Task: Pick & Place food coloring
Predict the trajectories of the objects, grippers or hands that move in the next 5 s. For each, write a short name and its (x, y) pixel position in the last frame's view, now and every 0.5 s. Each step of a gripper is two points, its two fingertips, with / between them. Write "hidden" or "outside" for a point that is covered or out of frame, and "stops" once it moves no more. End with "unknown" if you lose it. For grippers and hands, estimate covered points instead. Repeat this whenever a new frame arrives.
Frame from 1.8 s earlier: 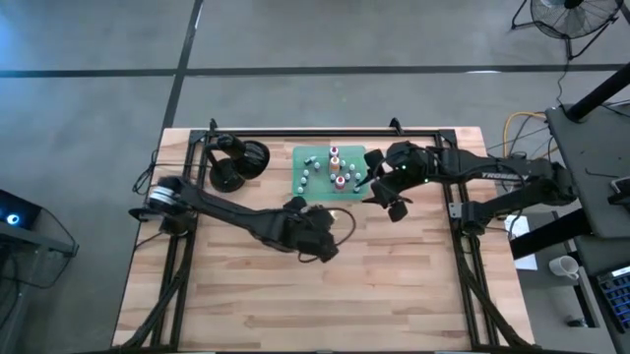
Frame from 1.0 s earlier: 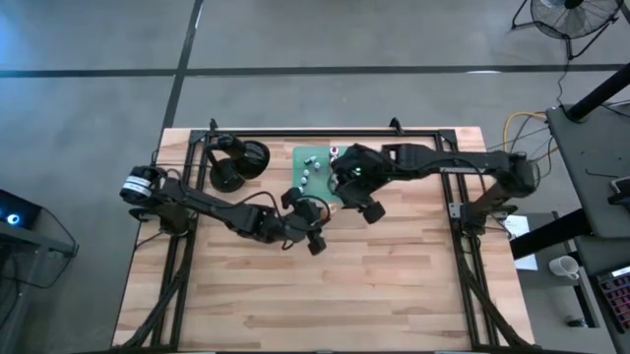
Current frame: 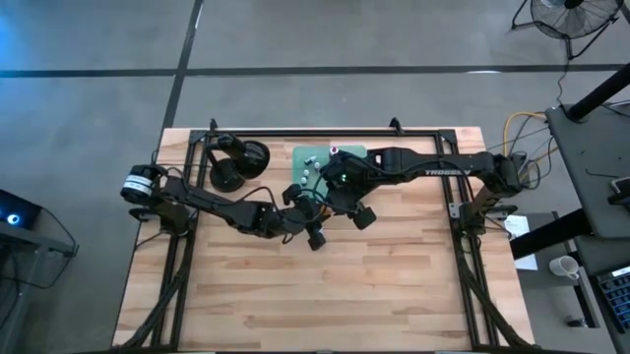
orange food coloring bottle: (325, 209) (325, 209) (325, 208) (326, 205) hidden hidden hidden hidden (319, 170) stops
robot's left gripper: (328, 205)/(331, 211) (328, 205)/(332, 211) (327, 203)/(331, 209) (320, 201)/(328, 213) (299, 219)/(310, 227) (288, 235)/(299, 241) (281, 232)/(292, 237) (276, 228)/(287, 233) (278, 225)/(289, 230) (291, 216)/(303, 215) (314, 221)/(326, 219)
robot's right gripper: (335, 215)/(326, 202) (335, 214)/(328, 204) (333, 211)/(329, 204) (334, 197)/(330, 190) (329, 172)/(328, 164) (316, 168)/(317, 161) (319, 175)/(320, 169) (319, 174)/(321, 164) (321, 162)/(322, 150) (355, 146)/(360, 135) (374, 153)/(379, 142)

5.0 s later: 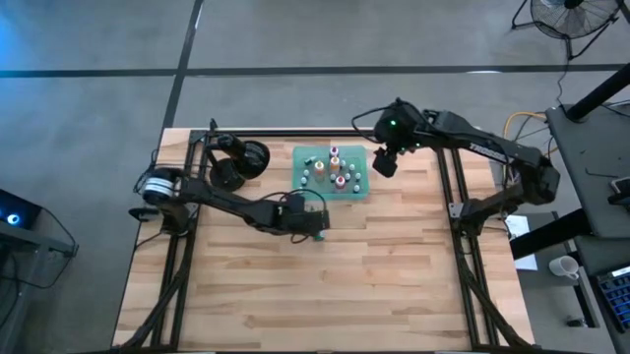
green food coloring bottle: (316, 224) (316, 224) hidden (320, 227) (329, 205) (336, 198) (341, 194) (344, 191) (344, 189) (344, 188) (341, 172)
robot's left gripper: (314, 221)/(326, 219) (318, 223)/(331, 223) (307, 232)/(315, 237) (307, 232)/(311, 240) (321, 206)/(326, 213) (327, 199)/(332, 206) (332, 194)/(337, 203) (336, 194)/(340, 202) (335, 191)/(340, 199) (334, 190)/(339, 197) (311, 196)/(322, 204)
robot's right gripper: (374, 153)/(379, 142) (382, 155)/(387, 144) (382, 163)/(384, 152) (382, 184)/(380, 174) (366, 182)/(364, 174) (363, 185)/(357, 173) (360, 193)/(351, 175) (355, 193)/(347, 178) (353, 192)/(347, 180) (352, 189)/(348, 182) (350, 175)/(348, 167)

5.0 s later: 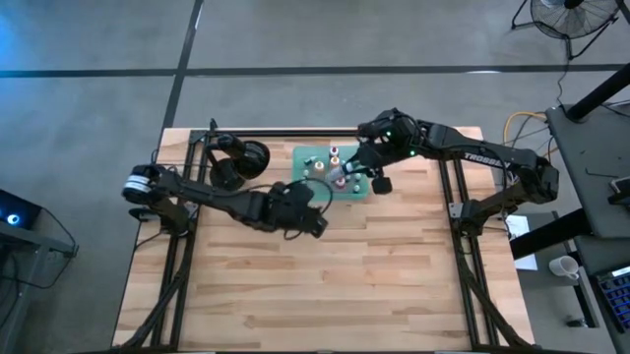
green food coloring bottle: (341, 172) (334, 173) hidden hidden hidden (326, 185) stops
robot's left gripper: (311, 196)/(322, 204) (278, 214)/(291, 217) (266, 232)/(279, 235) (255, 231)/(267, 232) (252, 224)/(263, 226) (257, 225)/(268, 226) (282, 215)/(289, 218) (292, 201)/(295, 209) (260, 184)/(260, 194) (250, 181)/(252, 185) (246, 179)/(248, 182)
robot's right gripper: (350, 175)/(348, 167) (337, 166)/(337, 159) (327, 174)/(328, 168) (326, 185)/(326, 178) (325, 187)/(326, 178) (325, 171)/(326, 160) (349, 170)/(349, 159) (383, 174)/(386, 165) (387, 199)/(385, 189) (387, 179)/(389, 170) (384, 179)/(387, 170)

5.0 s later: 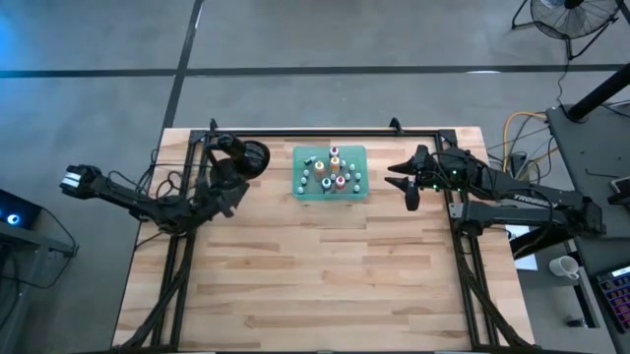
robot's left gripper: (246, 179)/(248, 182) (232, 164)/(232, 166) (202, 142)/(201, 141) (200, 142)/(198, 140) (214, 152)/(217, 151) (220, 158)/(226, 159) (233, 166)/(237, 176) (247, 201)/(245, 215) stops
robot's right gripper: (384, 179)/(387, 170) (386, 181)/(388, 173) (391, 200)/(394, 192) (390, 201)/(392, 193) (392, 196)/(394, 187) stops

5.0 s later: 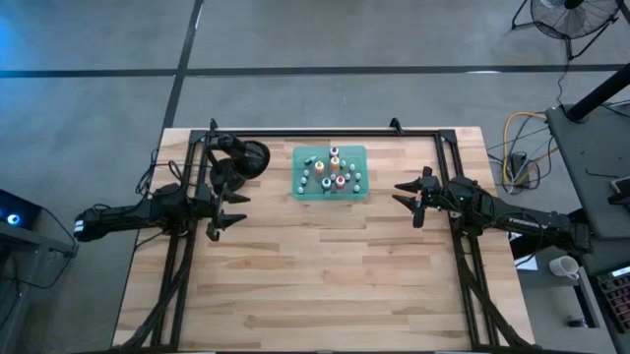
robot's right gripper: (392, 196)/(394, 187) (394, 200)/(396, 191) (398, 211)/(399, 200) stops

